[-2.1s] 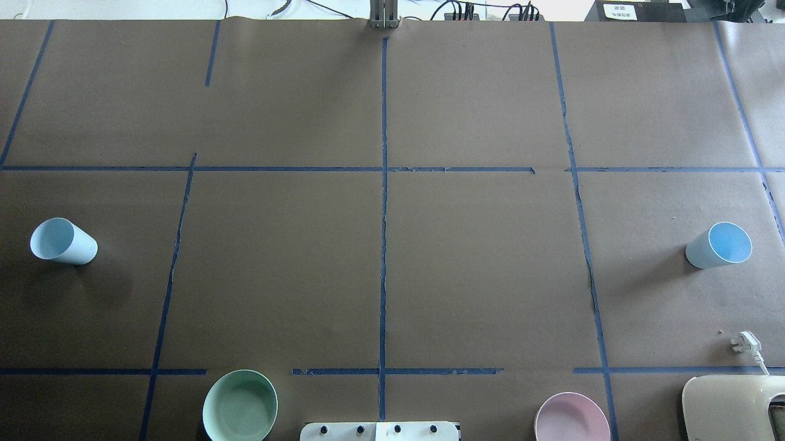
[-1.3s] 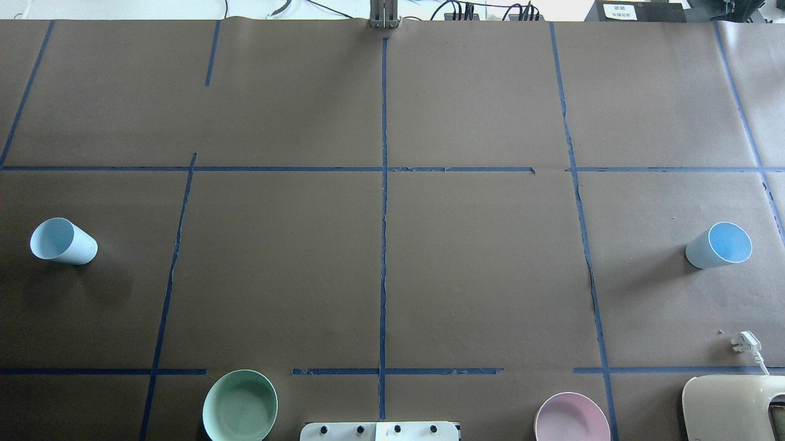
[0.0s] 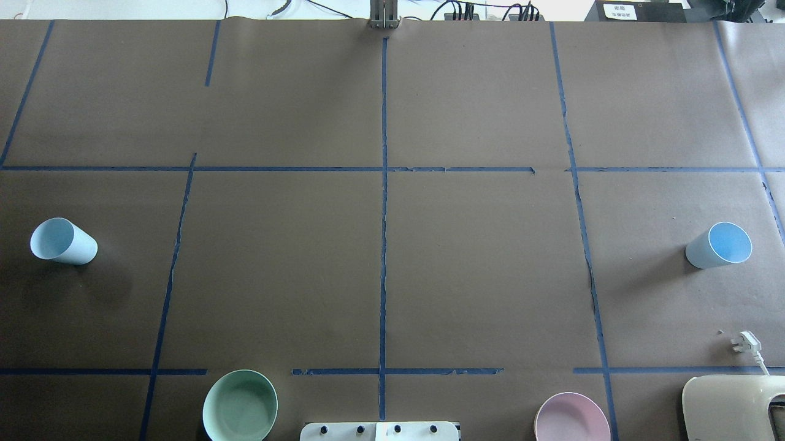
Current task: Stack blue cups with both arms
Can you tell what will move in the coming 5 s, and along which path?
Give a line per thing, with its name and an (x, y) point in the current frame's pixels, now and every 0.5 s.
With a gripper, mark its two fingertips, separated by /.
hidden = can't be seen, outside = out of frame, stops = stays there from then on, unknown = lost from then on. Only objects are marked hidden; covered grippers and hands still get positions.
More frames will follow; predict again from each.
pale blue cup: (64, 241) (64, 241) (64, 241) (64, 241) (64, 241) (87, 231) (215, 192) (358, 167) (391, 154) (391, 157) (390, 165)
robot's left gripper: outside outside outside/(26, 233) (3, 247)/(47, 246) (19, 243)/(59, 243) (63, 237)/(69, 237) (213, 198)/(214, 198) (351, 168)/(353, 168) (376, 155)/(377, 155) (372, 160)/(374, 160) (372, 168)/(374, 168)
robot's right gripper: outside outside outside outside outside (784, 186)/outside (783, 185)/outside (781, 183)/outside stops

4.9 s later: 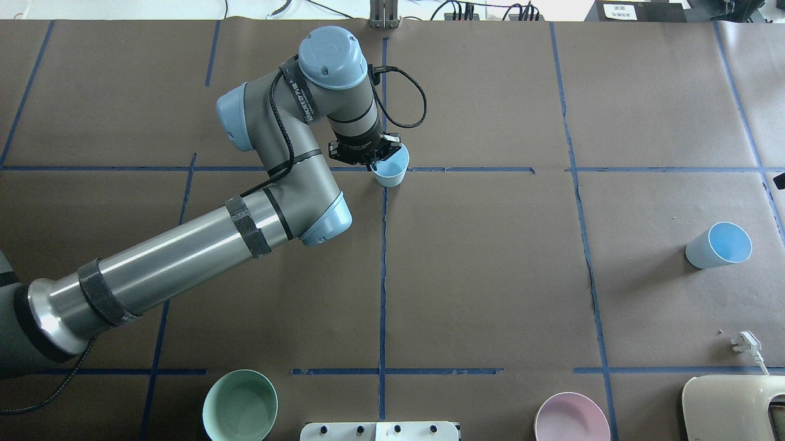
pale blue cup: (390, 164) (389, 170) (387, 183) stops
blue cup: (719, 245) (719, 245) (719, 245) (719, 245) (719, 245) (719, 245) (719, 245) (719, 245) (720, 242) (697, 219) (587, 149)
robot's left gripper: (372, 167)/(373, 166) (370, 171)/(371, 171) (369, 185)/(371, 185) (361, 192)/(375, 191) (351, 180)/(397, 174) (343, 164)/(391, 157) (343, 163)/(391, 156) (343, 163)/(391, 155) (340, 163)/(388, 156) (317, 159)/(366, 151) (277, 163)/(325, 155)
robot's right gripper: (776, 184)/outside (775, 185)/outside (774, 186)/outside (772, 187)/outside (755, 196)/outside (745, 230)/outside (738, 246)/(778, 237) (725, 242)/(763, 233) (727, 243)/(738, 240) (704, 219)/(705, 218) (604, 146)/(605, 146)

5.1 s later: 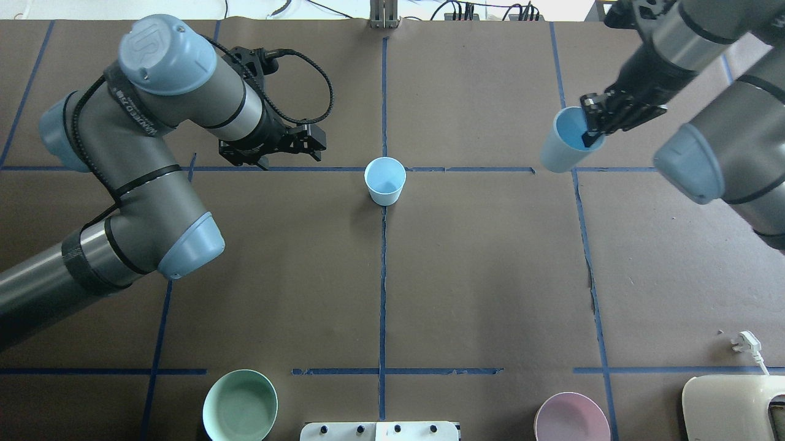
blue cup: (573, 140) (435, 146) (384, 152) (382, 157) (385, 164) (385, 178) stops
robot's left gripper: (271, 164)/(319, 156) (234, 173)/(282, 164) (231, 174)/(279, 165) (231, 173)/(279, 165) (232, 173)/(280, 164) (232, 172)/(280, 163) (204, 170)/(252, 164) (63, 135)/(110, 141) outside outside outside
robot's right gripper: (586, 145)/(587, 145) (438, 154)/(439, 155) (396, 161)/(398, 161) (397, 165)/(399, 165) (402, 170)/(403, 170) (395, 171)/(410, 175) (421, 154)/(468, 164) (565, 138)/(613, 140) (696, 146)/(741, 137) outside outside

